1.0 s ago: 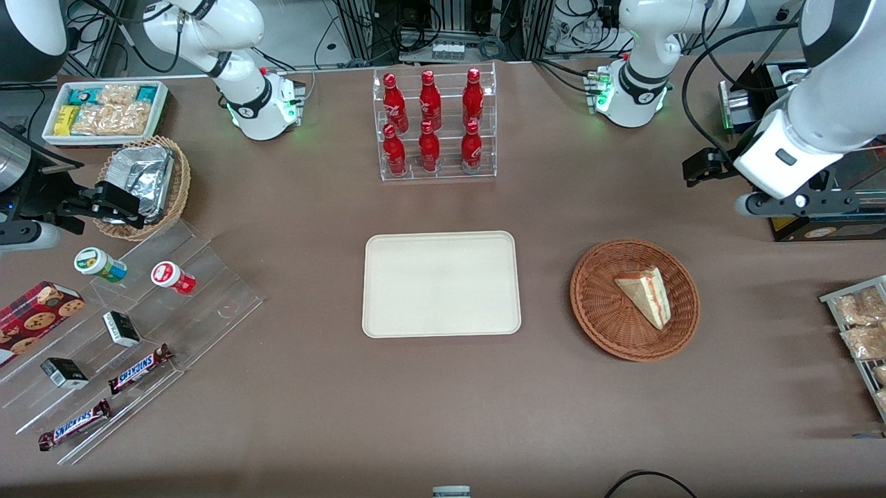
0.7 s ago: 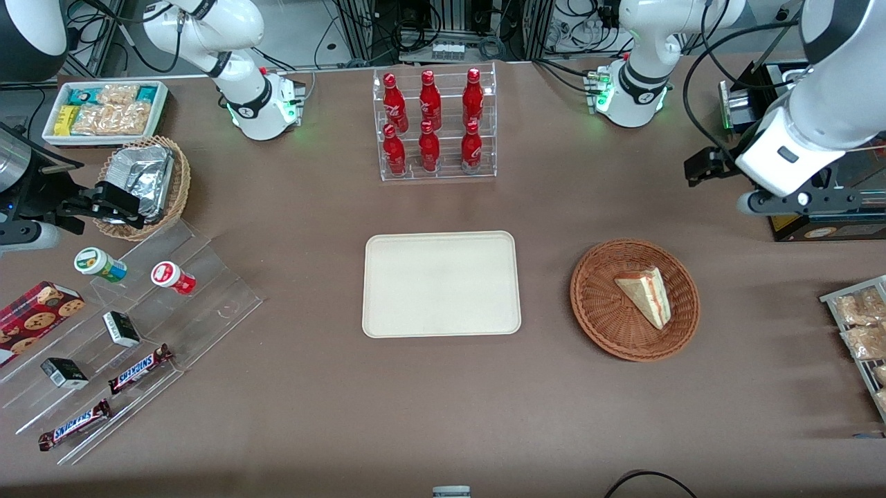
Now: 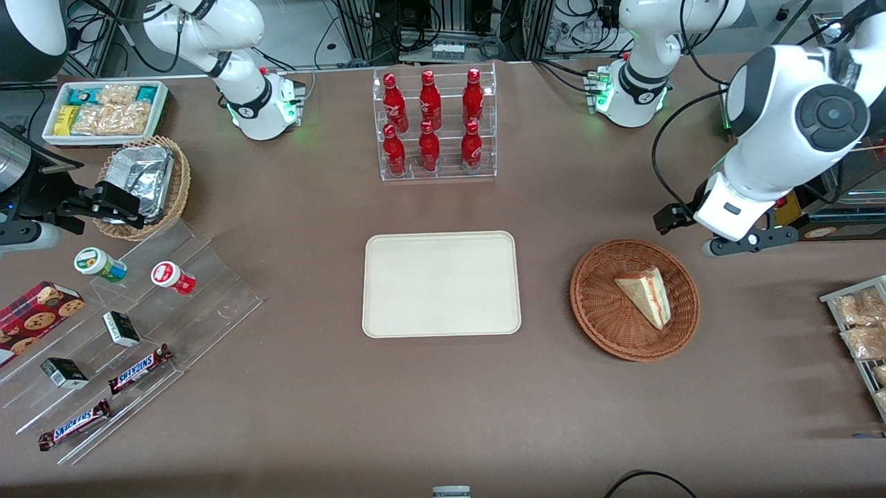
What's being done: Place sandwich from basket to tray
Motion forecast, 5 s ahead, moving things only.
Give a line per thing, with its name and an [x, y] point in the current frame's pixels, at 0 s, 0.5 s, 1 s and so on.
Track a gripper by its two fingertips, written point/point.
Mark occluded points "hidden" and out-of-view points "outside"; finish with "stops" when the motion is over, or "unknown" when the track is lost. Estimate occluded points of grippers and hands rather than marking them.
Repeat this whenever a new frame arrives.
triangular sandwich: [645, 296] [645, 296] [645, 296] [645, 296] [645, 296] [642, 288] [638, 278] [625, 268] [568, 263] [521, 265] [494, 273]
gripper: [663, 230]/[710, 222] [655, 252]/[693, 237] [645, 269]/[679, 252] [635, 288]/[667, 271] [636, 287]/[654, 277] [643, 282]/[650, 278] [661, 261]/[666, 259] [624, 246]/[631, 245] [564, 238]/[570, 238] [520, 240]/[526, 241] [496, 251]/[502, 252]

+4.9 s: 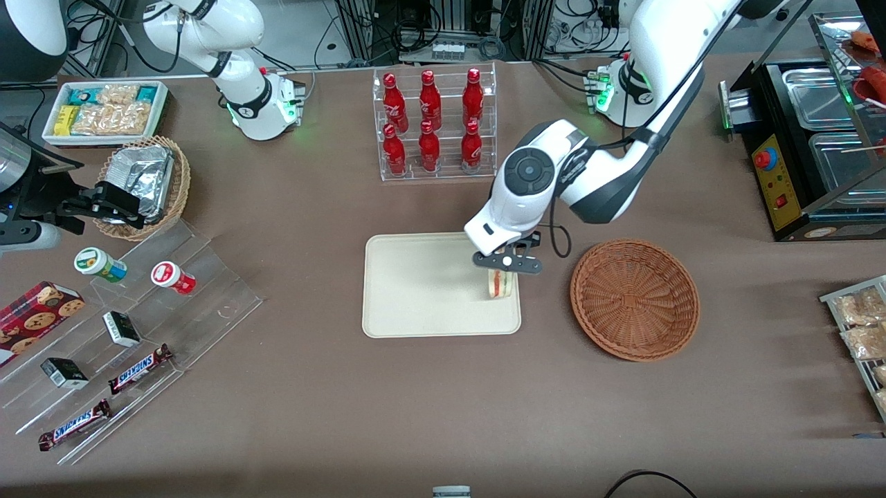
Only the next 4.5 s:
triangular sandwich: [498, 271] [480, 280] [477, 284] [474, 287] stops
gripper: [500, 248]/[505, 249] [481, 260]/[486, 260] [468, 267]/[474, 268] [472, 273]/[477, 274] [468, 275]/[486, 277] [457, 278]/[494, 278] [472, 280]/[511, 275] [484, 272]/[528, 262] [541, 250]/[590, 238] [653, 214]/[710, 215]

